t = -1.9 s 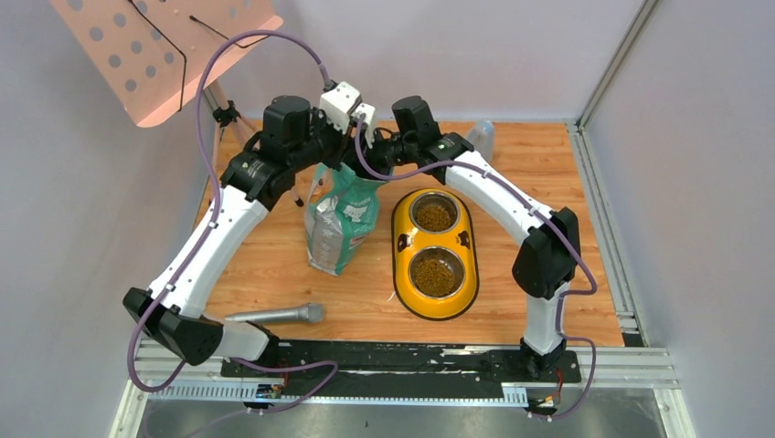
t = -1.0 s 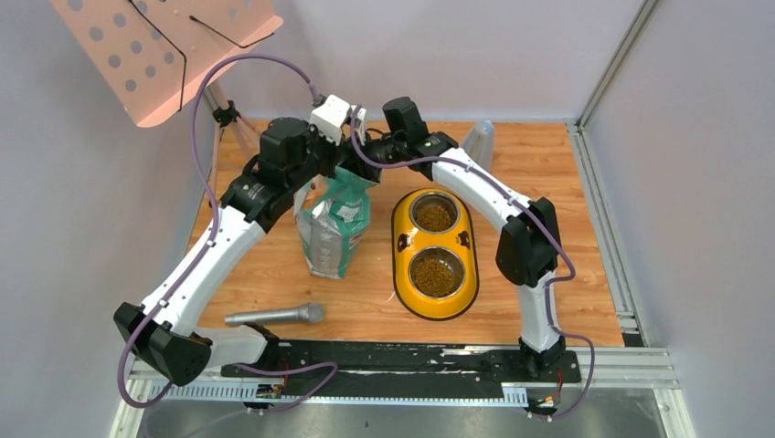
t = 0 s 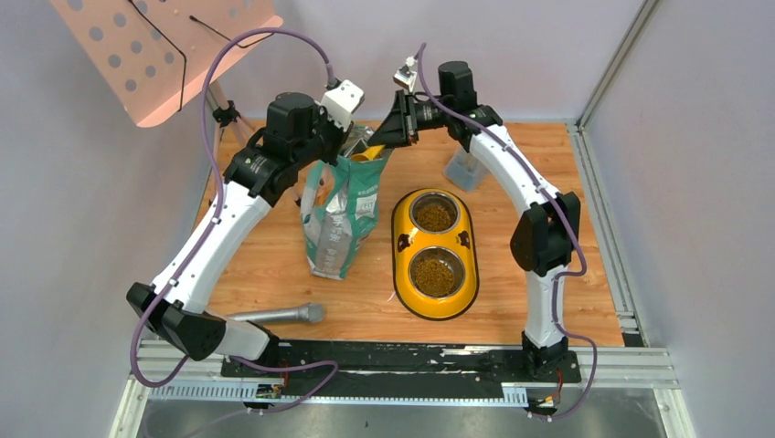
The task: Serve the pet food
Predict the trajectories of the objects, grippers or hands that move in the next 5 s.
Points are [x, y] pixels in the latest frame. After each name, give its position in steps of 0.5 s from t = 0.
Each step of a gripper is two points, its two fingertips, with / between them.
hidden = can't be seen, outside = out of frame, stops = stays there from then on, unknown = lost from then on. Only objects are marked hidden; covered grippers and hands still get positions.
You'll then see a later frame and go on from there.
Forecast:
yellow plastic scoop: [368, 156] [371, 151] [374, 147] [379, 147] [387, 143] [407, 140] [433, 142] [461, 168] [470, 219] [468, 237] [468, 246]
robot's right gripper: [367, 145]/[368, 147] [377, 132]/[379, 136] [392, 122]/[393, 127] [398, 127]/[399, 133] [408, 117]/[409, 124] [422, 115]/[422, 123] [455, 120]/[455, 128] [487, 147]/[485, 154] [494, 196]/[492, 201] [489, 216]/[490, 219] [487, 224]/[491, 226]

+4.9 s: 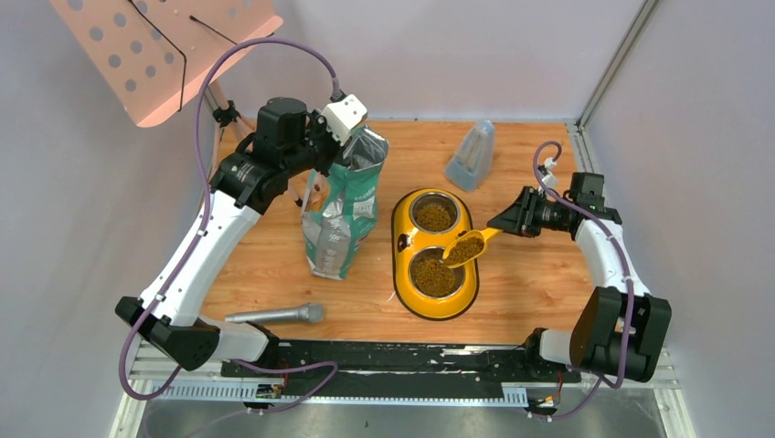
yellow plastic scoop: [469, 246] [467, 245] [466, 244] [464, 228] [463, 212] [489, 208] [519, 251] [507, 275] [506, 267] [516, 264] [526, 263]
robot's right gripper: [487, 224]/[490, 226] [486, 223]/[491, 224] [478, 223]/[483, 223] [469, 213]/[474, 210] [467, 198]/[472, 195] [488, 177]/[494, 175] [520, 225]/[526, 225] [506, 249]/[511, 252] [498, 248]/[508, 254] [512, 237]/[525, 239] [487, 169]/[496, 165]

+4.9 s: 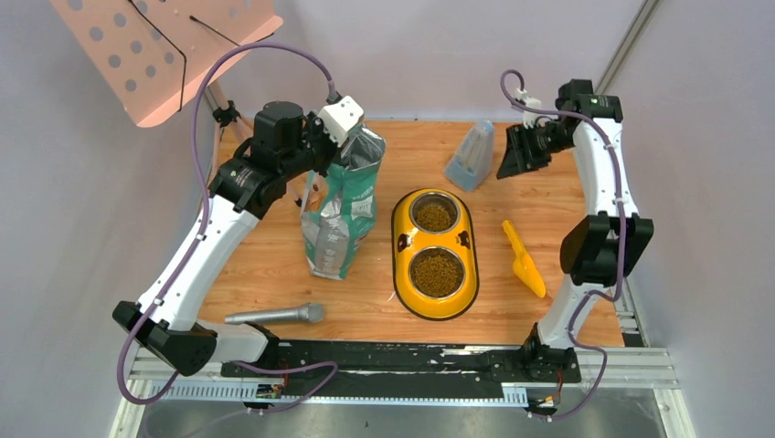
green pet food bag: [343, 206] [345, 207] [344, 209] [342, 209] [341, 207] [340, 206] [340, 205] [337, 201] [332, 194] stops
robot's left gripper: [342, 144]/[342, 144] [350, 150]/[350, 150] [351, 152]/[351, 152] [349, 150]/[349, 150] [306, 107]/[334, 134] [336, 174]/[349, 197] [347, 180]/[349, 183] [339, 178]/[339, 178] [298, 161]/[298, 161] [288, 156]/[308, 178] [314, 156]/[327, 172]
robot's right gripper: [497, 178]/[508, 175] [427, 131]/[434, 119] [366, 133]/[376, 120] [366, 142]/[367, 141] [362, 135]/[363, 135] [358, 132]/[358, 132] [359, 130]/[360, 130] [361, 126]/[362, 126] [366, 129]/[369, 129] [411, 97]/[416, 89] [413, 125]/[412, 116]

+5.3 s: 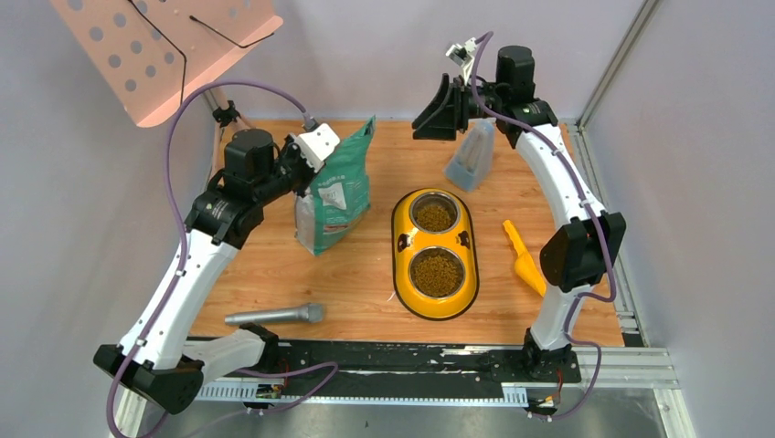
green pet food bag: [333, 191] [333, 191] [331, 191] [327, 192] [330, 202] [340, 219] [344, 223] stops
robot's left gripper: [322, 160]/[322, 160] [312, 168]/[312, 168] [305, 167]/[305, 167] [296, 164]/[296, 164] [279, 164]/[279, 164] [294, 188]/[294, 188] [295, 177]/[297, 179] [301, 170]/[311, 183] [326, 180]/[330, 186] stops
robot's right gripper: [413, 135]/[411, 125] [383, 147]/[380, 127] [361, 140]/[359, 122] [357, 134]/[356, 133] [364, 146]/[364, 146] [378, 163]/[378, 162] [367, 175]/[360, 162] [352, 176]/[348, 169] [350, 174]/[350, 173] [346, 180]/[341, 171] [344, 173]/[343, 172]

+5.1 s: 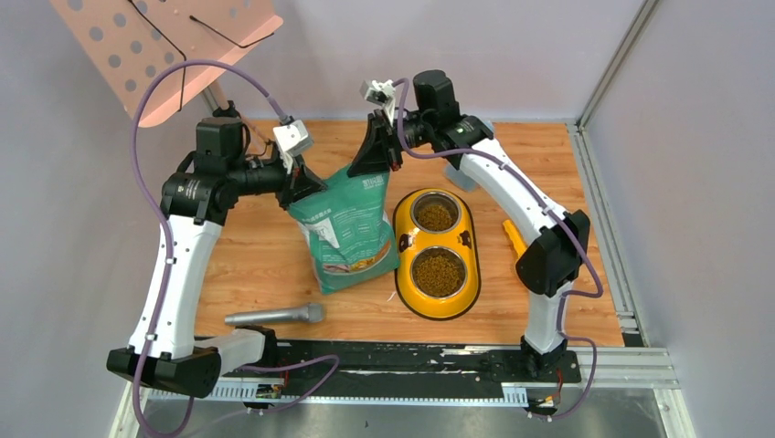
robot's left gripper: [325, 186]/[325, 186] [328, 189]/[328, 189] [328, 190]/[328, 190] [326, 190]/[326, 190] [330, 177]/[333, 184] [324, 189]/[324, 189] [318, 195]/[318, 195] [311, 197]/[311, 197] [315, 195]/[315, 195] [313, 192]/[313, 192] [299, 191]/[299, 191]
robot's right gripper: [349, 172]/[349, 171] [345, 158]/[341, 132] [334, 193]/[329, 177] [332, 189]/[331, 188] [334, 189]/[333, 188] [334, 189]/[333, 188] [334, 188]/[334, 187] [334, 188]/[334, 186] [349, 190]/[348, 188] [375, 178]/[374, 177] [383, 176]/[383, 175]

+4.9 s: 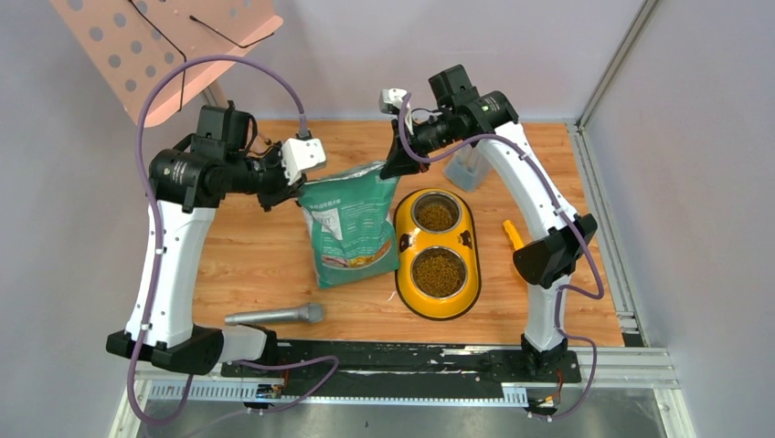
robot's left gripper: [301, 189]/[303, 193] [297, 194]/[297, 194] [297, 195]/[297, 195] [296, 195]/[296, 195] [296, 186]/[306, 208] [326, 186]/[328, 189] [330, 189]/[330, 189] [338, 188]/[338, 188] [341, 189]/[341, 189] [350, 183]/[351, 188] [345, 168]/[355, 192]
robot's right gripper: [383, 175]/[383, 174] [395, 173]/[394, 159] [399, 171]/[399, 151] [395, 165]/[395, 162] [391, 184]/[389, 167] [367, 197]/[364, 183] [360, 184]/[360, 183] [358, 182]/[358, 181] [356, 187]/[355, 180] [353, 187]/[353, 186] [354, 177]/[355, 155]

